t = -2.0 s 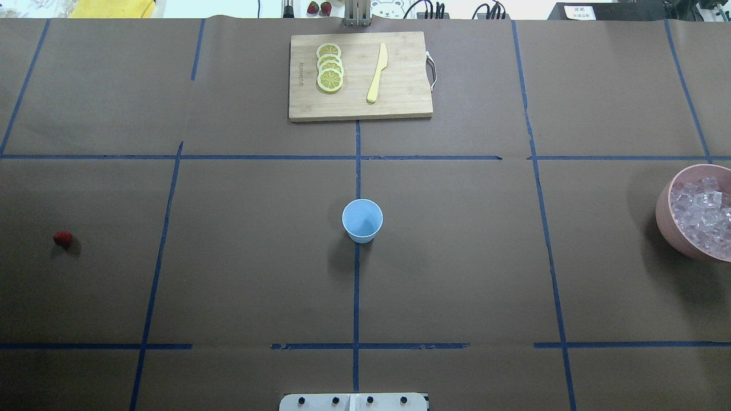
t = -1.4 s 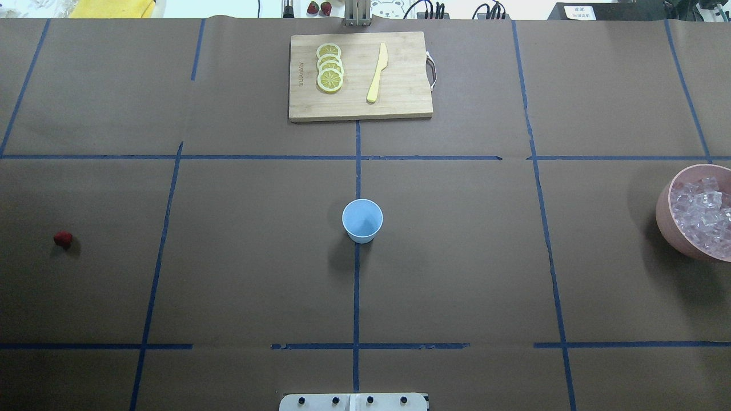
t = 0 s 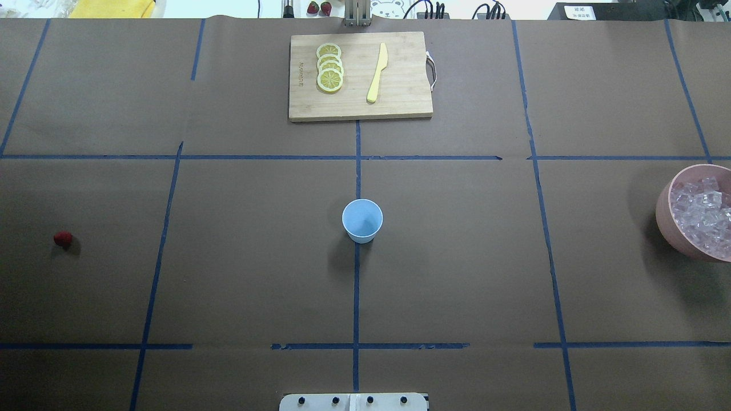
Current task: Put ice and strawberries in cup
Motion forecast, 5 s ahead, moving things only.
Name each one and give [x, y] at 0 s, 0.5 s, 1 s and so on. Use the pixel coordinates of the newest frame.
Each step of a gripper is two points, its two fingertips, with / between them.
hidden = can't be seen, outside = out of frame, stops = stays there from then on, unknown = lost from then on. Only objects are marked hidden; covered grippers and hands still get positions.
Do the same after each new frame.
clear ice cube: [728, 215] [728, 215] [728, 215] [728, 215] [728, 215] [727, 214] [726, 213] [727, 209] hidden hidden [653, 201]
robot's right gripper: outside outside outside outside [730, 217]/outside [727, 222]/outside [724, 221]/outside [728, 218]/outside outside [730, 201]/outside [629, 190]/[640, 192]

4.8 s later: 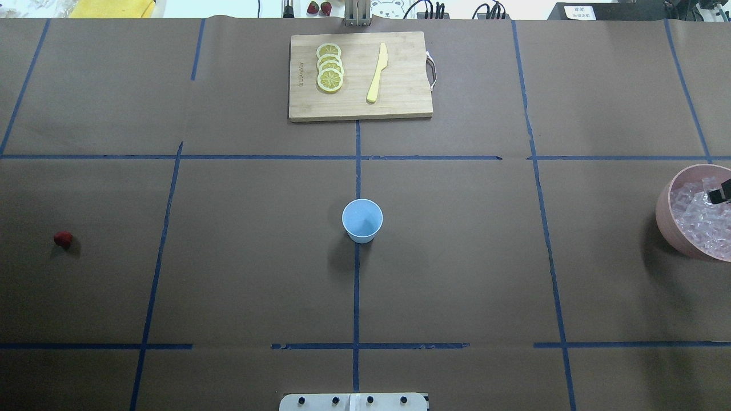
clear ice cube: [720, 203] [576, 199] [433, 195] [378, 196] [367, 210] [363, 222] stops
robot's right gripper: [686, 196]/[697, 196] [548, 189]/[559, 192] [413, 190]/[423, 195] [366, 197]/[376, 203] [361, 204]/[371, 209] [355, 201]/[377, 212] [364, 186]/[397, 204] [454, 176]/[499, 199] [551, 178]/[598, 189] [636, 177]/[684, 181] [686, 179]/outside

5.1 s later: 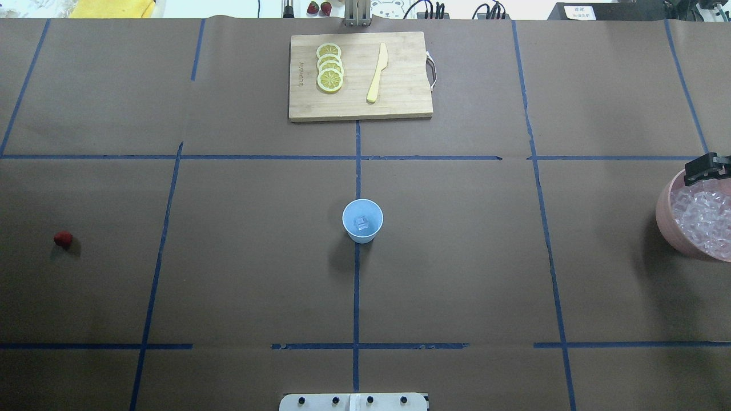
clear ice cube: [710, 217] [710, 217] [710, 217] [710, 217] [710, 217] [711, 217] [711, 218] [713, 218] [664, 208] [545, 196] [432, 200]
robot's right gripper: [687, 181]/outside [689, 197]/outside [692, 205]/outside [696, 209]/[729, 215] [696, 211]/[725, 216] [695, 213]/[722, 218] [700, 215]/[713, 217] [707, 214]/[720, 216] [662, 192]/[675, 196] [519, 193]/[531, 200] [400, 196]/[413, 204]

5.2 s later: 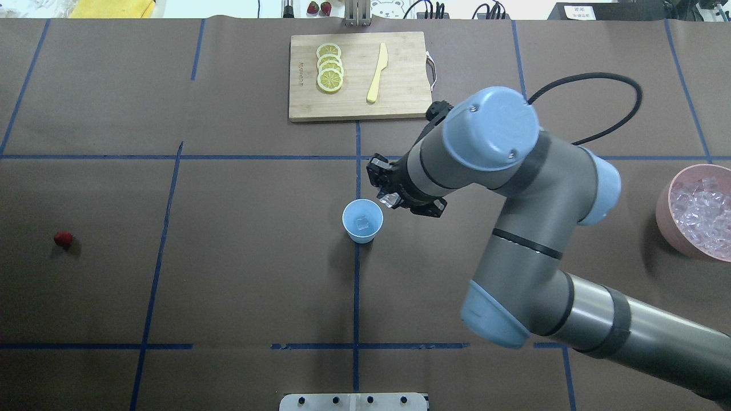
clear ice cube: [389, 201] [363, 211] [362, 223] stops
robot's right gripper: [375, 194]/[387, 202] [359, 203]/[370, 211] [352, 204]/[375, 220] [357, 193]/[385, 211] [462, 164]/[495, 183] [614, 169]/[653, 178] [691, 186]/outside [701, 190]/outside [699, 187]/outside [701, 190]/outside [709, 195]/[727, 200]

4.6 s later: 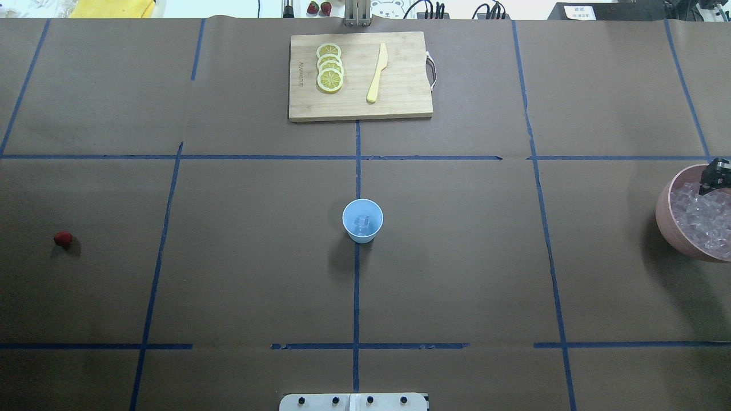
clear ice cube: [714, 199] [717, 201] [693, 191] [664, 180] [636, 169] [532, 179] [409, 194] [365, 212] [360, 220] stops
robot's right gripper: [702, 191]/outside [712, 196]/[724, 200] [716, 190]/[728, 194] [720, 166]/outside [647, 158]/[657, 165] [509, 165]/[518, 174] [401, 186]/[410, 195] [366, 195]/[374, 204] [362, 202]/[371, 211] [362, 202]/[374, 213] [375, 190]/[400, 215]

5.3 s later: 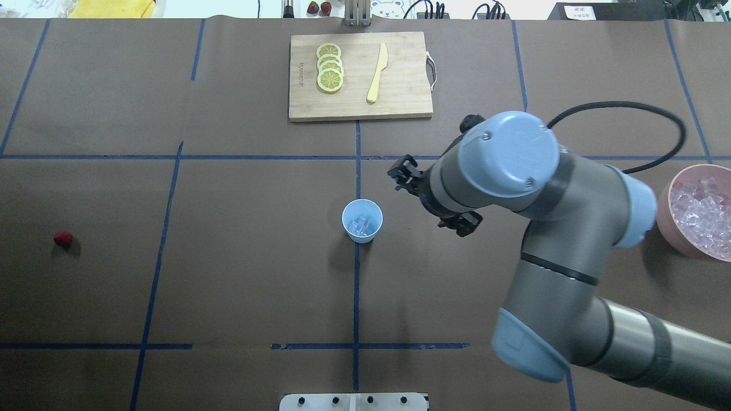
red strawberry: [63, 240] [63, 240] [63, 240] [63, 240] [63, 240] [63, 240] hidden hidden [223, 205] [309, 205] [358, 203]
robot's left gripper: outside outside outside/[11, 208] [19, 210]/[63, 211] [36, 221]/[79, 222] [43, 225]/[84, 226] [61, 227]/[76, 227] [102, 209]/[116, 208] [224, 194]/[237, 190] [317, 198]/[331, 193] [353, 194]/[368, 190]
robot's right gripper: [423, 191]/[464, 222] [530, 198]/[581, 221] [611, 191]/[667, 206] [662, 190]/[720, 201] [671, 190]/[729, 201] [671, 190]/[729, 201] [671, 189]/[729, 200] [680, 184]/outside [710, 180]/outside outside outside

